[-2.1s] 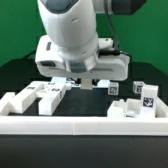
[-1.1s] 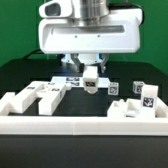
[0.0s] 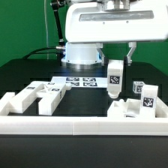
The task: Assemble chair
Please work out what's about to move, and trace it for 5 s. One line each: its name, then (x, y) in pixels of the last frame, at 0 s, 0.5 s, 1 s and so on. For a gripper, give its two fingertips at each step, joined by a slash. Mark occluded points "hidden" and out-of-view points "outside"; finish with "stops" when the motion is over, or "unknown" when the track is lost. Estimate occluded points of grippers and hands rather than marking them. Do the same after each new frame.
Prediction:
white chair leg: (115, 78) (112, 81) (117, 83) (118, 86) (115, 87) (115, 88) (117, 89) (118, 91) (117, 94) stops
gripper: (108, 65)/(123, 65) (106, 66)/(121, 66) (111, 67)/(126, 67) (112, 70)/(127, 70) (110, 71)/(124, 71) (109, 72)/(123, 72) (112, 73)/(126, 73) (113, 76)/(127, 77) (112, 80)/(125, 80) (108, 81)/(128, 82) (102, 80)/(132, 82)

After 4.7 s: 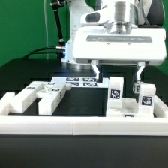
white chair leg: (115, 94) (115, 94) (115, 94) (115, 94) (115, 94) (114, 94) (113, 94) (116, 94) (119, 94) (121, 94) (121, 94)
white chair seat: (130, 111) (130, 111) (130, 111) (130, 111) (130, 111) (130, 111) (130, 111) (132, 111) (133, 111) stops
white chair leg: (147, 100) (147, 100) (147, 100) (147, 100) (147, 100) (147, 100) (147, 100) (149, 101) (151, 100) stops
gripper: (104, 81)/(131, 82) (102, 76)/(132, 77) (103, 77)/(133, 77) (100, 82)/(131, 82) (99, 81)/(130, 81) (104, 82)/(122, 82) (107, 82)/(120, 82) (111, 81)/(123, 83) (118, 81)/(125, 84) (120, 80)/(126, 84) (115, 79)/(137, 84)

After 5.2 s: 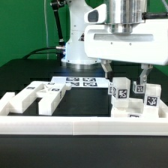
white chair leg: (121, 94) (121, 94) (121, 94) (120, 94) (118, 94) (120, 95) (125, 95) (127, 96) stops
white chair seat: (134, 111) (134, 111) (134, 111) (135, 111) (135, 111) (136, 111) (138, 111) stops
white chair leg: (152, 100) (152, 100) (152, 100) (152, 100) (153, 100) (154, 100) (156, 100) stops
gripper: (113, 79)/(138, 84) (108, 81)/(139, 83) (103, 83)/(133, 82) (108, 83)/(126, 82) (110, 82)/(124, 83) (116, 82)/(127, 84) (123, 83)/(130, 86) (126, 83)/(131, 86) (118, 82)/(141, 87) (113, 83)/(142, 86) (110, 87)/(141, 88)

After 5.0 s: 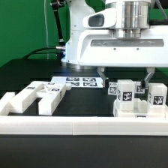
gripper: (110, 87)/(141, 88) (115, 87)/(133, 87) (118, 86)/(131, 87) (119, 86)/(132, 87) (125, 86)/(133, 88) (126, 86)/(131, 88) (121, 83)/(138, 88) (114, 85)/(143, 87) (111, 86)/(142, 87) (116, 87)/(136, 87) (119, 87)/(132, 87)

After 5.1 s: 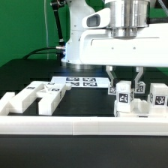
gripper: (119, 87)/(132, 87) (120, 86)/(131, 88) (125, 86)/(130, 88) (127, 85)/(130, 89) (123, 85)/(136, 91) (116, 86)/(142, 89) (112, 87)/(142, 89) (111, 88)/(137, 88) (117, 88)/(131, 88) (119, 87)/(131, 89) (125, 87)/(133, 89)

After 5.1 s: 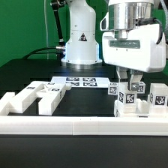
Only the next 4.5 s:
white chair leg: (127, 98) (127, 98) (127, 99) (127, 99) (127, 99) (127, 99) (127, 99) (126, 98) (125, 98) (123, 98)
white chair leg: (159, 100) (159, 100) (159, 100) (159, 100) (159, 100) (159, 100) (158, 99) (158, 99) (157, 99) (155, 100)
gripper: (126, 87)/(132, 89) (128, 87)/(129, 90) (129, 87)/(130, 91) (120, 86)/(138, 92) (113, 87)/(140, 90) (111, 89)/(142, 91) (119, 89)/(134, 90) (120, 89)/(133, 90) (122, 88)/(130, 90) (122, 88)/(125, 90)

